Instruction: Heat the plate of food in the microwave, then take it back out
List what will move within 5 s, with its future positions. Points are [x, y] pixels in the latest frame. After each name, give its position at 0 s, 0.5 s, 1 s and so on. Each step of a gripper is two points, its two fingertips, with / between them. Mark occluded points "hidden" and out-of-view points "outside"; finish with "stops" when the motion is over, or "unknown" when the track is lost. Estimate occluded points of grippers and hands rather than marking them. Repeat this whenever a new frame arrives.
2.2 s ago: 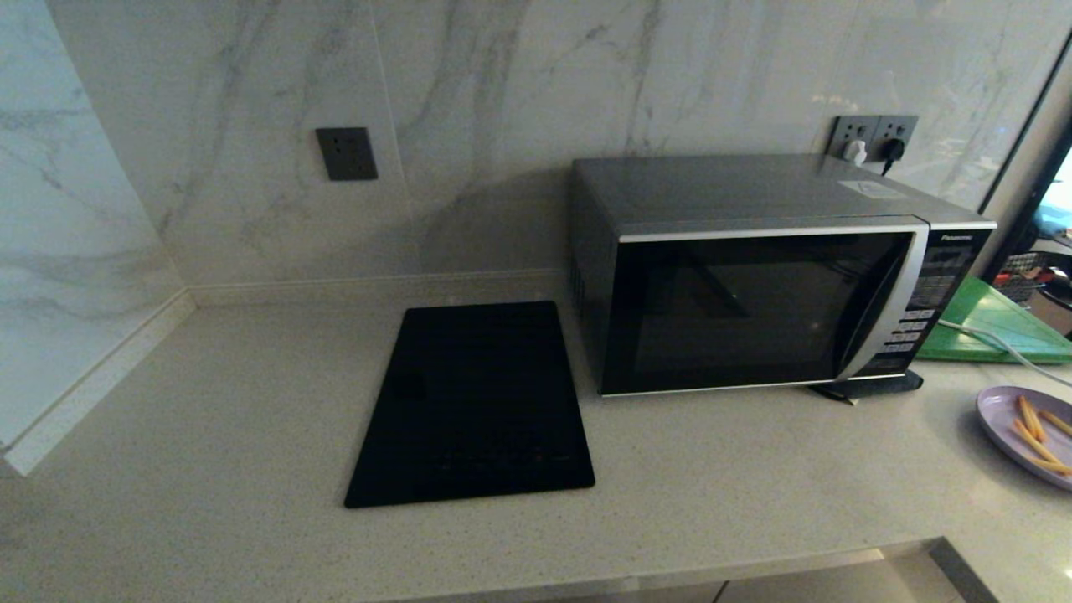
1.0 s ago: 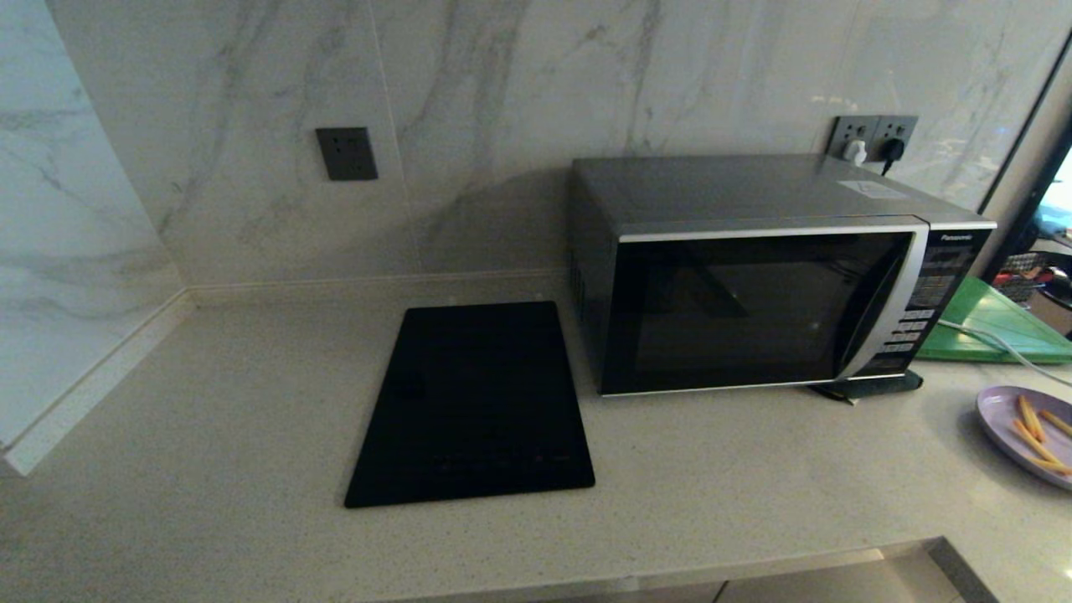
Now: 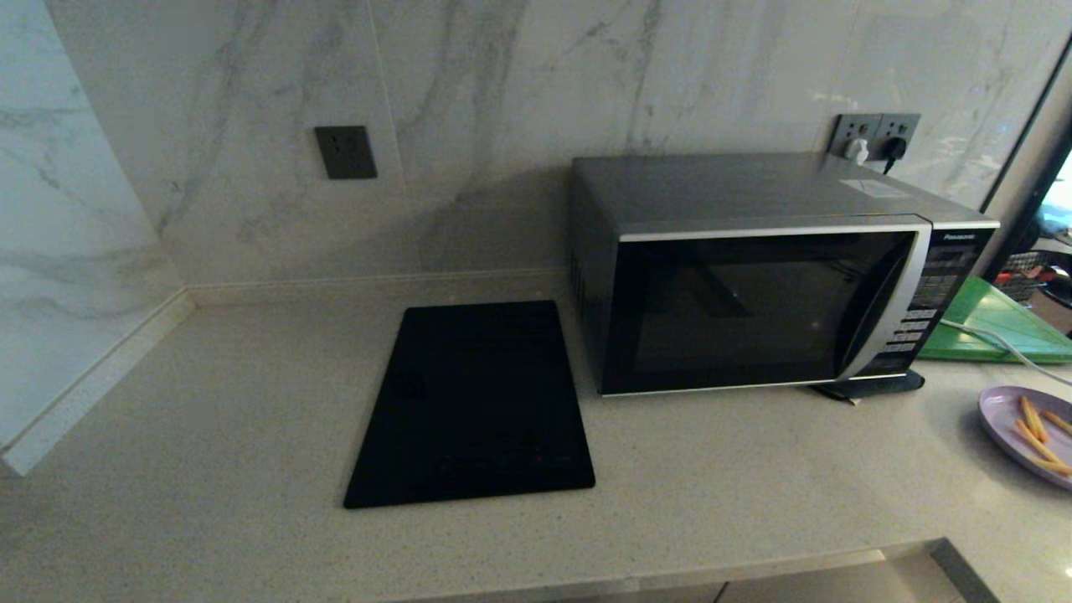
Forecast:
robot's right gripper: outside outside [1049, 333]/outside [987, 296]/outside [948, 306]/[1056, 328] [872, 300]/[966, 321] [867, 315]/[957, 335] [866, 316]/[951, 337] [871, 314]/[953, 336] [875, 312]/[953, 334] [887, 315]/[963, 338]

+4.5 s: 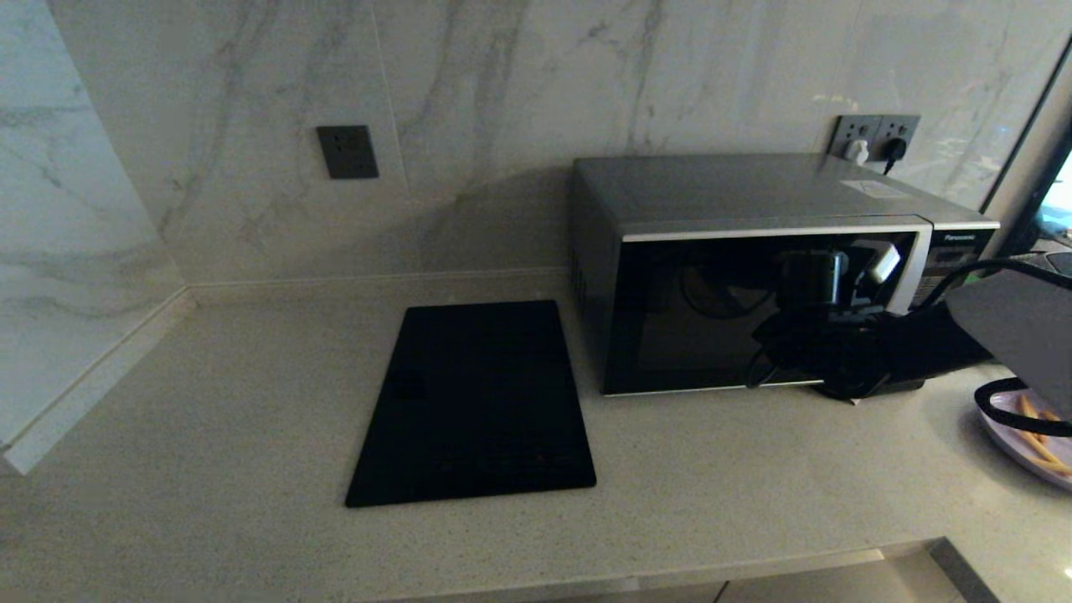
robot's right gripper: [876, 312]/[954, 334] [887, 315]/[963, 338] [897, 313]/[946, 332] [903, 316]/[943, 329] [897, 315]/[937, 328] [885, 315]/[925, 328] [877, 315]/[916, 328] [885, 316]/[915, 325] [909, 322]/[911, 322] [890, 326]/[892, 326] [874, 316]/[875, 317]

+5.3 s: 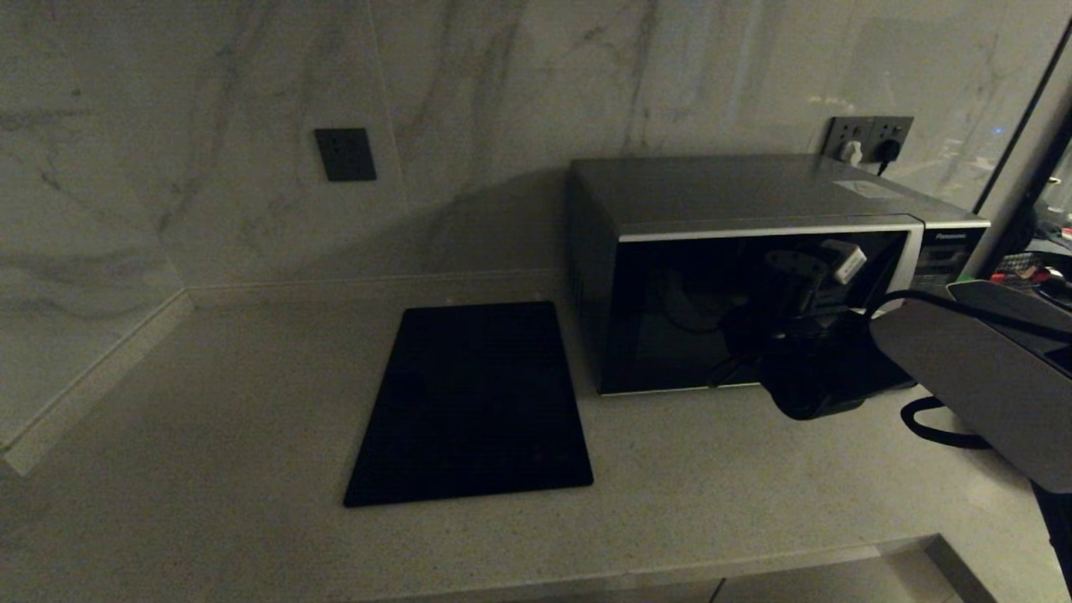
robot's right gripper: [869, 316]/[871, 317] [875, 314]/[876, 315] [898, 326]/[900, 327] [935, 333]/[937, 333] [1059, 261]/[1062, 262] outside outside outside outside outside outside

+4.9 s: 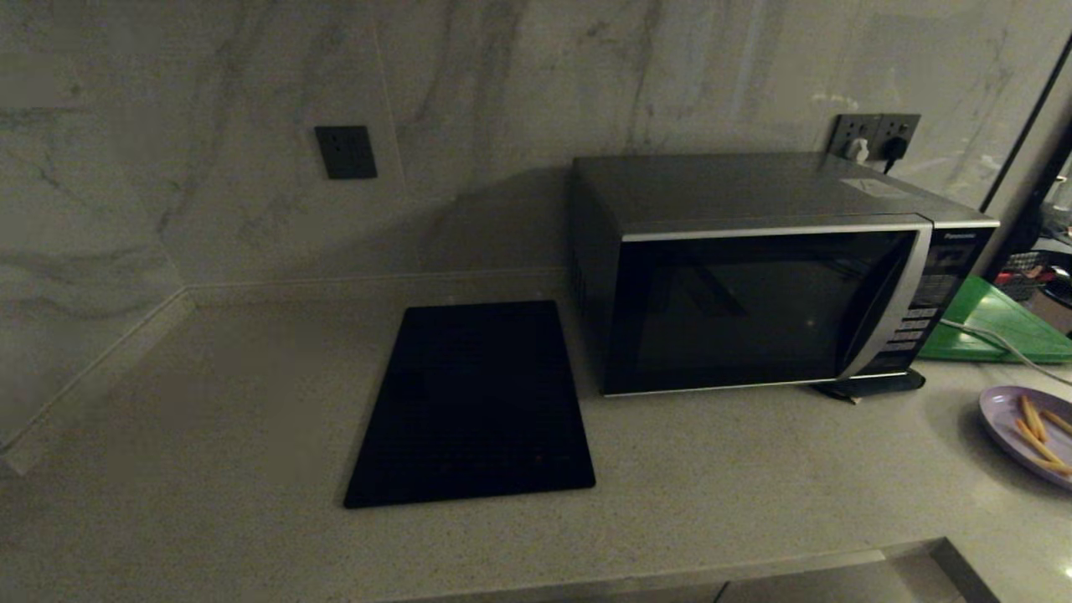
robot's right gripper: outside [1014, 273]/outside [958, 290]/outside [962, 262]/outside [949, 305]/[1068, 332] [939, 306]/[1054, 333] [911, 315]/[1016, 344] [880, 295]/[975, 323] [860, 304]/[949, 329] [869, 311]/[956, 336] [883, 314]/[970, 339]

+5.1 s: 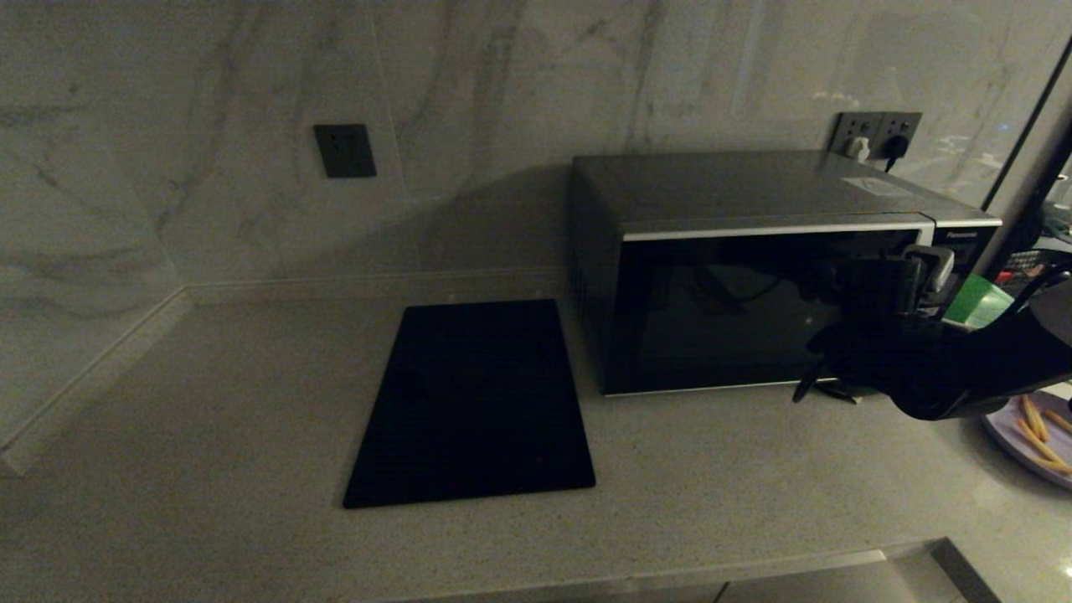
microwave door: [754, 308] [764, 310] [775, 312] stops
robot's right gripper: [884, 315]/[970, 339] [897, 322]/[948, 336] [925, 326]/[937, 330] [931, 327]/[944, 330] [895, 324]/[939, 335] [904, 284]/[990, 308] outside outside outside [1027, 217]/[1030, 218] [931, 175]/[933, 175]

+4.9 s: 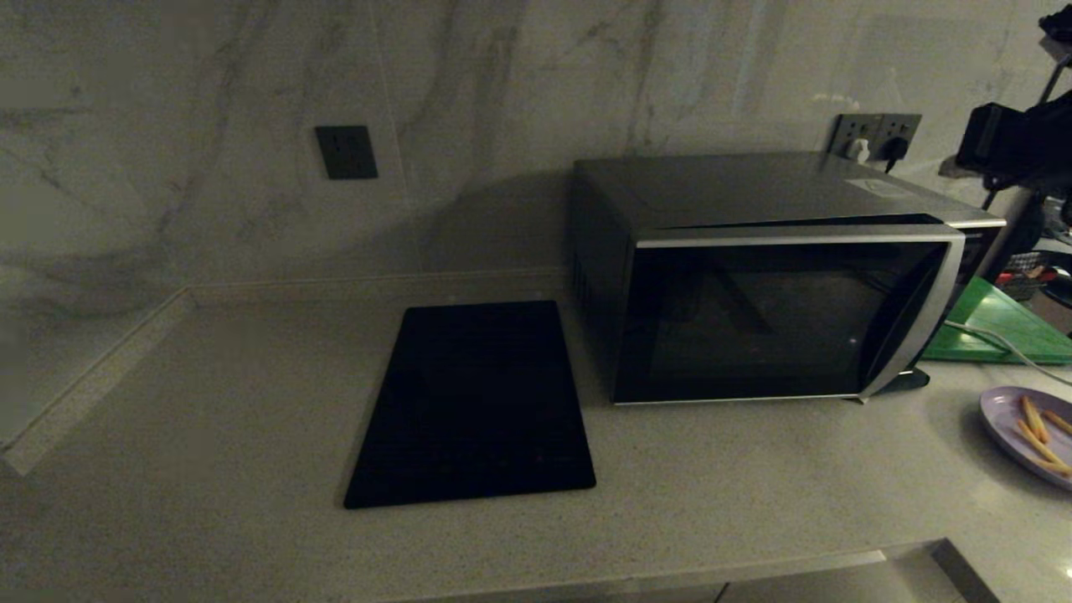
microwave door: [777, 313] [782, 316] [787, 319] [796, 327] [812, 342] [839, 376] [850, 408] [847, 424] [839, 432] [807, 441] [752, 444]
robot's right gripper: [945, 176]/[947, 176] [917, 191]/[919, 192] [907, 221]/[909, 222] [931, 237]/[933, 237] [968, 255]/[971, 256] [967, 242]/[970, 242] [962, 256]/[965, 256] [916, 297]/[919, 298] [893, 334]/[895, 334] [860, 352]/[862, 352] [858, 354]/[860, 353]

